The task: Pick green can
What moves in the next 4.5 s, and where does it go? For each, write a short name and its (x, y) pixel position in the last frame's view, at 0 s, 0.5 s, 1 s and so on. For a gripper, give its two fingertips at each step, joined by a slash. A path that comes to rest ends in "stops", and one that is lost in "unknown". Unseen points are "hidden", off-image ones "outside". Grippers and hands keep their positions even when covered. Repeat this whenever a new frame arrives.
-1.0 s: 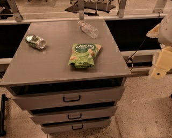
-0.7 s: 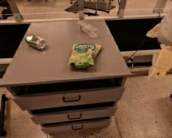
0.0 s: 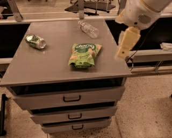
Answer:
robot gripper: (118, 59)/(117, 52) (83, 47)/(82, 41) (72, 44)/(71, 38) (60, 41)/(59, 36) (42, 40)/(42, 35) (30, 39)/(30, 35) (24, 42)/(23, 39) (24, 46)/(24, 42) (26, 49)/(28, 44) (32, 45)/(33, 39)

